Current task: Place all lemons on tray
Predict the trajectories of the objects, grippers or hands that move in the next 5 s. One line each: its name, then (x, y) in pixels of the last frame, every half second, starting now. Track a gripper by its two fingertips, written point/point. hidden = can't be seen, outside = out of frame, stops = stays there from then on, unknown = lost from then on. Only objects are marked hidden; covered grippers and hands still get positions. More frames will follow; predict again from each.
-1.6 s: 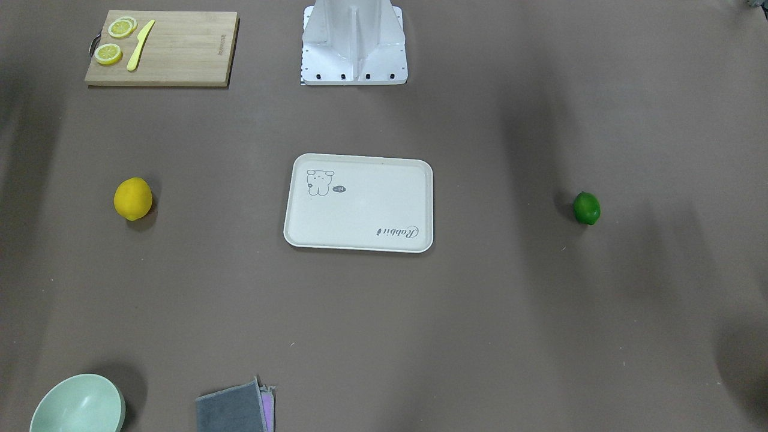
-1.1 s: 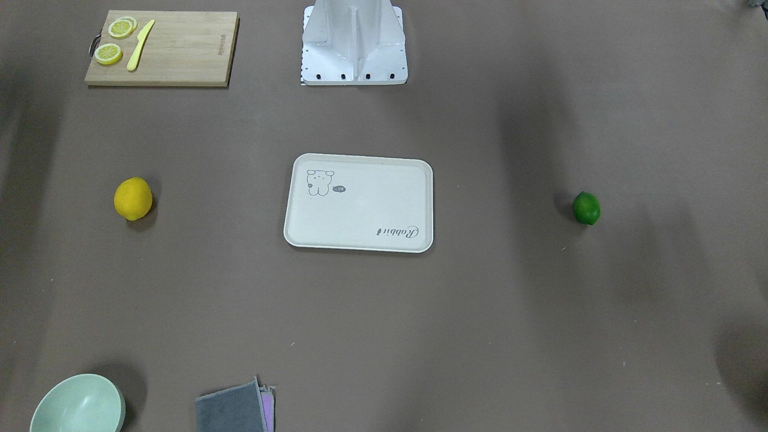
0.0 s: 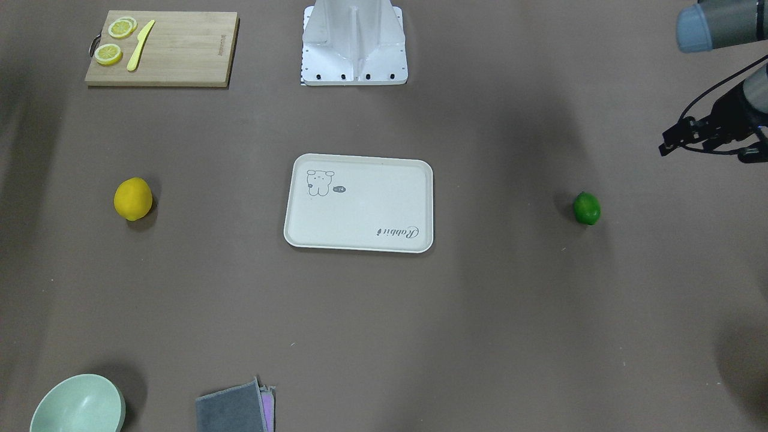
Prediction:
yellow lemon: (133, 199) (133, 199) (133, 199) (133, 199) (133, 199) (133, 199) (133, 199) (156, 198) (206, 196) (256, 194) (299, 194)
green lime: (587, 209) (587, 209) (587, 209) (586, 209) (585, 208) (585, 206) (607, 188) (615, 179) (605, 178) (595, 178) (573, 179)
robot's left gripper: (703, 149)/(662, 152) (657, 180)/(618, 185) (630, 193)/(591, 198) (611, 198)/(573, 202) (602, 207)/(566, 211) (589, 205)/(568, 208) (606, 189)/(584, 192) (632, 167)/(606, 171) (627, 170)/(599, 174) (608, 170)/(581, 176) (577, 175)/(551, 180)
robot's right gripper: outside outside (27, 204)/outside (98, 205)/(54, 203) (135, 198)/(92, 198) (147, 197)/(106, 198) (153, 197)/(112, 197) (152, 195)/(124, 196) (172, 201)/(143, 203) (261, 195)/(231, 199) (330, 181)/(302, 187)

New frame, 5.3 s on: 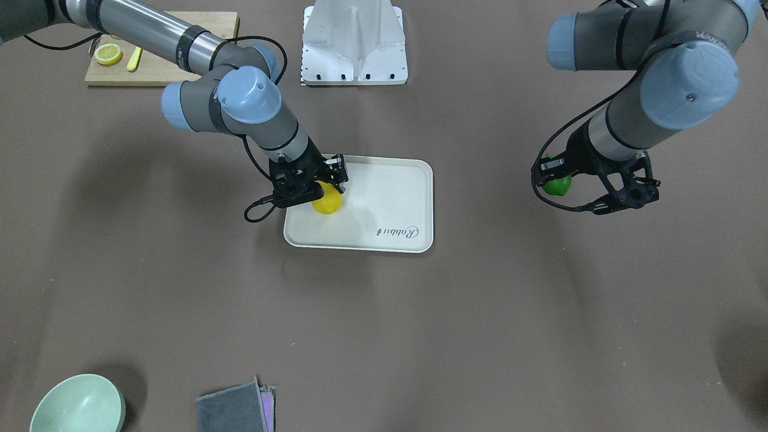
green lime: (556, 180) (523, 182) (487, 185) (449, 190) (419, 193) (400, 195) stops
robot's left gripper: (562, 175)/(537, 181) (532, 176)/(508, 183) (493, 178)/(471, 186) (457, 184)/(435, 193) (429, 189)/(408, 198) (409, 189)/(388, 198) (417, 184)/(382, 200) (482, 189)/(443, 204) (613, 175)/(573, 184) (713, 152)/(675, 156) outside/(741, 130)
robot's right gripper: (340, 193)/(314, 199) (350, 191)/(313, 199) (302, 201)/(260, 205) (134, 210)/(89, 211) outside outside outside outside stops

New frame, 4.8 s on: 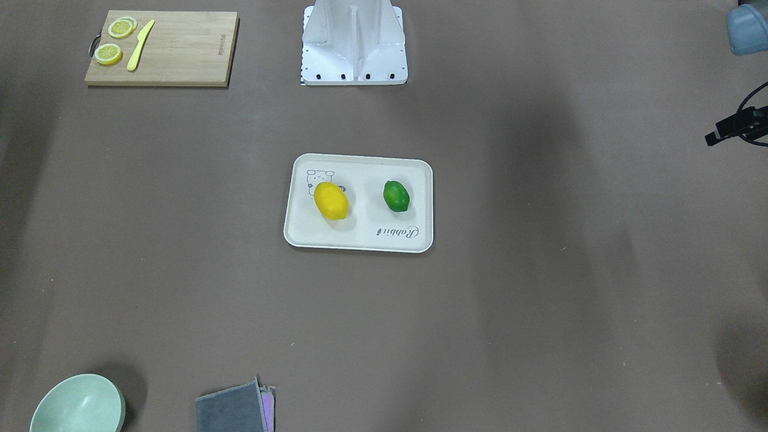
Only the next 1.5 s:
robot's left gripper: (747, 138)/(709, 141) outside outside outside

